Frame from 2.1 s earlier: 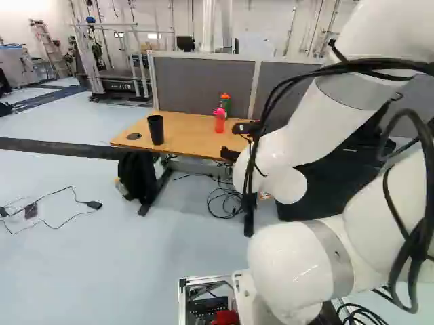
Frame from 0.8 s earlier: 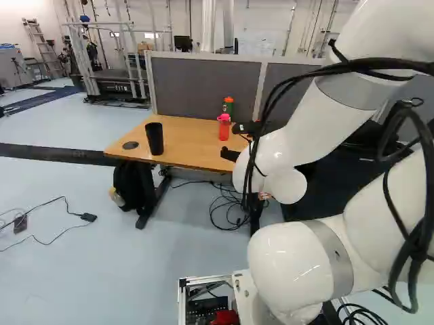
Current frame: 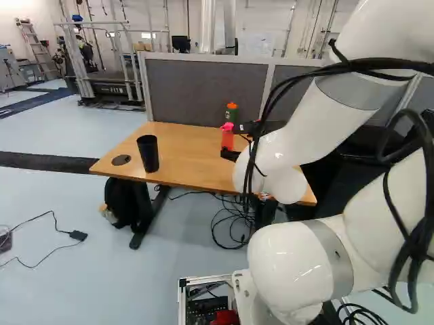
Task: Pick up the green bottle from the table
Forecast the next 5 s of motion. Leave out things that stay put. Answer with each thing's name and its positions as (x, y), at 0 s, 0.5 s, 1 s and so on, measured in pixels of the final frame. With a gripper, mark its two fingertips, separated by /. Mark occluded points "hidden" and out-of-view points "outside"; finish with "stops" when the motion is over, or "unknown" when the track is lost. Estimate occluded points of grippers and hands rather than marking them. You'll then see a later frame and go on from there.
robot's right gripper: (224, 149)/(253, 148) (223, 145)/(251, 144) (221, 134)/(249, 133) (220, 122)/(246, 122) (218, 112)/(244, 111) (217, 111)/(242, 110) (217, 112)/(240, 112) (218, 118)/(241, 119) (220, 115)/(242, 116) (223, 113)/(244, 114) (224, 113)/(244, 115)

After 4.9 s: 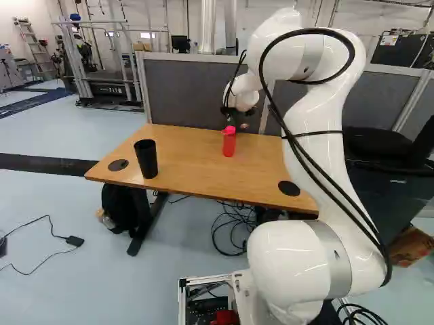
green bottle with orange cap: (233, 121) (233, 119) (236, 115) (238, 112) (240, 109) (243, 105) (246, 102) (248, 104) stops
robot's right gripper: (224, 113)/(244, 115) (229, 114)/(238, 114) (229, 109)/(239, 109) (231, 105)/(241, 105) (233, 101)/(244, 101) (235, 96)/(247, 97) (238, 92)/(251, 94) (241, 95)/(255, 96) stops

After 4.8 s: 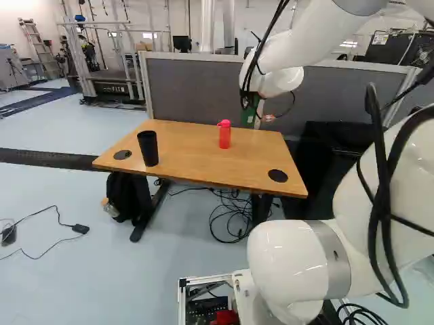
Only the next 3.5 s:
green bottle with orange cap: (250, 105) (250, 105) (250, 105) (250, 106) (249, 111) (246, 121) (243, 136) (241, 150)
robot's right gripper: (243, 96)/(256, 97) (243, 96)/(256, 97) (243, 96)/(256, 97) (243, 97)/(257, 98) (241, 102)/(255, 103) (238, 113)/(252, 114) (234, 129)/(248, 129) (231, 140)/(245, 140)

